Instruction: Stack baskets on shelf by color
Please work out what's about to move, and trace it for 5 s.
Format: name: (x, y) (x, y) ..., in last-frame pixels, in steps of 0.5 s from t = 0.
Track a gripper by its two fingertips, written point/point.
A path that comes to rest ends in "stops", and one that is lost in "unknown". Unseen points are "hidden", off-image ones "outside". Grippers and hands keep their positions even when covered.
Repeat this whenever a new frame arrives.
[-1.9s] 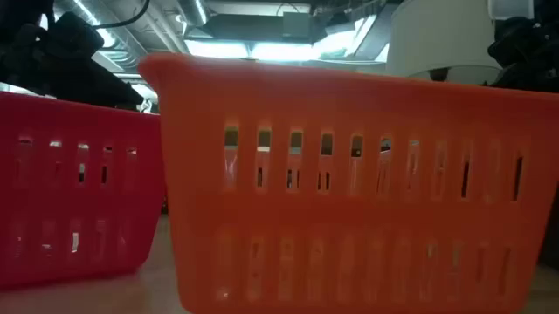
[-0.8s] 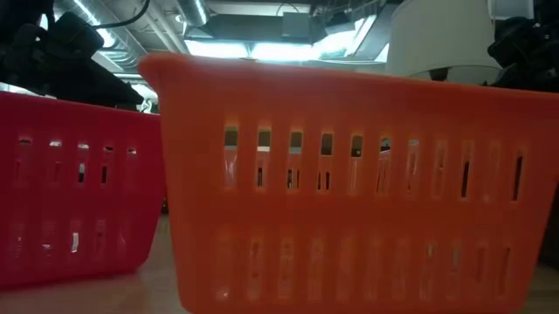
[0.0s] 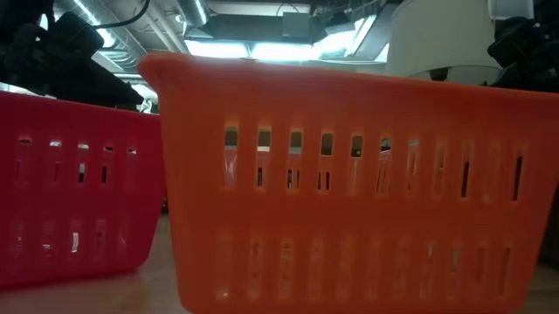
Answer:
robot's left gripper: (142, 98)/(137, 94) (142, 98)/(137, 94) (142, 98)/(137, 94) (142, 98)/(137, 94) (141, 98)/(137, 94) (141, 98)/(137, 93) (141, 99)/(138, 92) (141, 99)/(137, 93) (150, 88)/(149, 82) (151, 82)/(149, 76) (151, 79)/(149, 73)
robot's right gripper: (442, 113)/(435, 116) (442, 113)/(435, 116) (442, 113)/(435, 116) (442, 113)/(435, 116) (442, 113)/(435, 116) (442, 113)/(435, 116) (442, 113)/(435, 116) (442, 113)/(435, 116) (440, 92)/(432, 97) outside (458, 18)/(442, 38)

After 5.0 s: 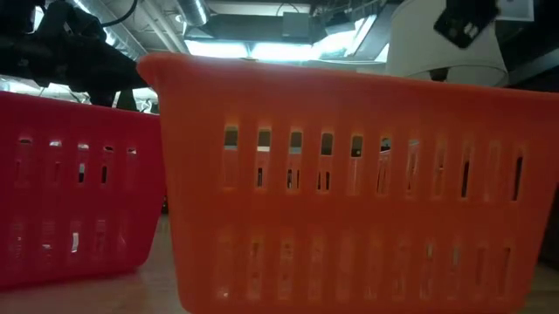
orange slotted plastic basket: hidden hidden hidden hidden (354, 28) (300, 5) hidden hidden hidden hidden hidden
robot's right gripper: (458, 18)/(442, 38) (452, 149)/(439, 151) (436, 183)/(427, 180) (419, 197)/(418, 197) outside outside (284, 99)/(284, 99) (289, 117)/(289, 117) (287, 114)/(287, 114) (281, 92)/(282, 92) (330, 4)/(329, 18)

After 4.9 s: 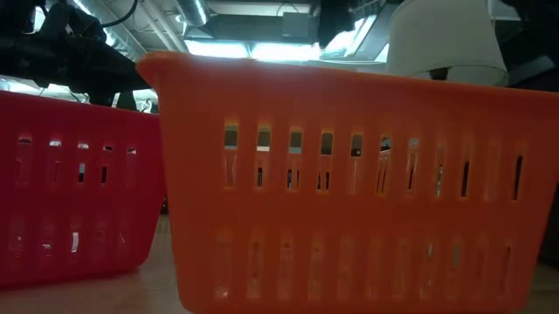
orange slotted plastic basket: (353, 187) (353, 187) (353, 187) (353, 187) (352, 184) (348, 177) (342, 169) stops
robot's right gripper: (318, 38)/(320, 46) outside outside outside outside (417, 189)/(417, 196) (453, 133)/(442, 142) (479, 145)/(460, 149) (489, 195)/(471, 193) (473, 153)/(473, 153) (366, 28)/(366, 28)

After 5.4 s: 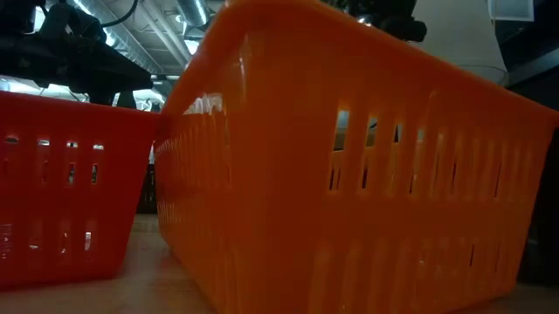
robot's right gripper: (367, 75)/(367, 75) (364, 82)/(364, 82) (358, 102)/(358, 102) (357, 116)/(357, 115) (353, 102)/(352, 101) (361, 99)/(360, 99) (364, 100)/(363, 100) (365, 100)/(364, 99) (359, 91)/(359, 90) (352, 105)/(352, 103) (348, 95)/(349, 93)

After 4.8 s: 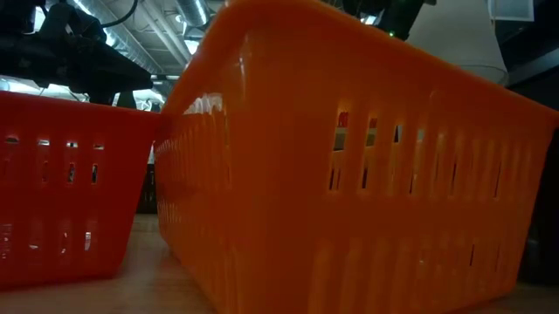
robot's left gripper: (151, 81)/(150, 75) (151, 80)/(149, 74) (149, 24)/(142, 12) (193, 46)/(190, 37) (170, 96)/(165, 86) (156, 154)/(150, 152) (145, 195)/(137, 199) (145, 155)/(145, 155) (220, 45)/(220, 45) (219, 86)/(219, 86) (222, 109)/(222, 109)
robot's right gripper: (353, 105)/(353, 103) (357, 63)/(359, 65) (458, 80)/(457, 82) (466, 124)/(464, 127) (475, 137)/(472, 140) (472, 135)/(469, 138) stops

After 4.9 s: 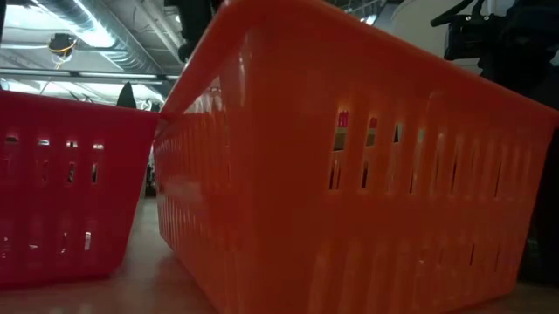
robot's left gripper: (219, 106)/(219, 106) (223, 109)/(223, 109) (223, 109)/(223, 109) (223, 109)/(222, 109) (224, 108)/(224, 108) (227, 100)/(227, 100) (229, 66)/(232, 62) (111, 36)/(106, 23) outside (56, 184)/(47, 193) (221, 158)/(222, 159)

